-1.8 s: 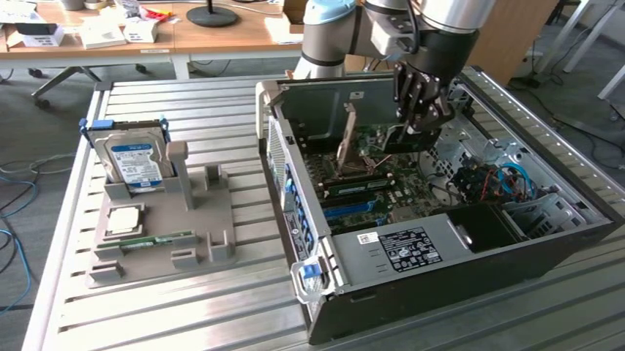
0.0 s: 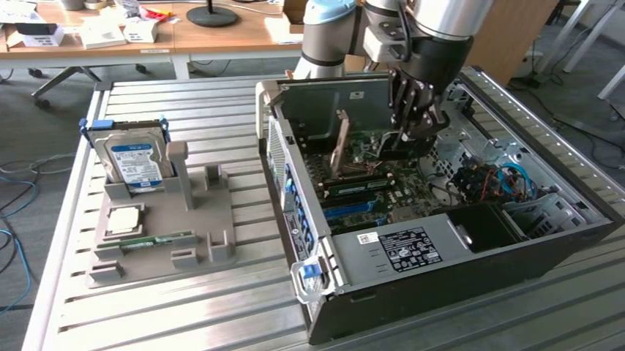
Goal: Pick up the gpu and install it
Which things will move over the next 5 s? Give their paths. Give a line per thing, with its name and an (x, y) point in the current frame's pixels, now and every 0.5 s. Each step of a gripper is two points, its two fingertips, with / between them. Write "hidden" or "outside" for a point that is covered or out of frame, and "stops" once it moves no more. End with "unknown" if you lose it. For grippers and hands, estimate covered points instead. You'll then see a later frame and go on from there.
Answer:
black graphics card with metal bracket: (387, 148) (386, 151) (385, 153) (384, 155) (384, 156) (382, 159) (380, 163) (378, 167) (376, 171) (374, 174) (373, 176)
gripper: (395, 140)/(399, 147) (394, 143)/(398, 150) (393, 144)/(397, 152) (393, 144)/(397, 152) (392, 147)/(396, 154) (391, 151)/(395, 158) (389, 155)/(393, 162) (387, 159)/(391, 167) (385, 163)/(389, 170) (383, 166)/(387, 174) (382, 170)/(386, 177)

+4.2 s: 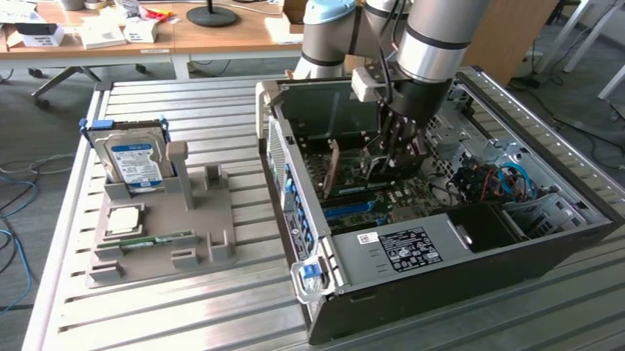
black graphics card with metal bracket: (375, 173) (374, 175) (372, 177) (371, 178) (369, 180) stops
gripper: (384, 164)/(388, 172) (383, 168)/(387, 175) (382, 170)/(386, 177) (381, 170)/(385, 177) (378, 170)/(381, 178) stops

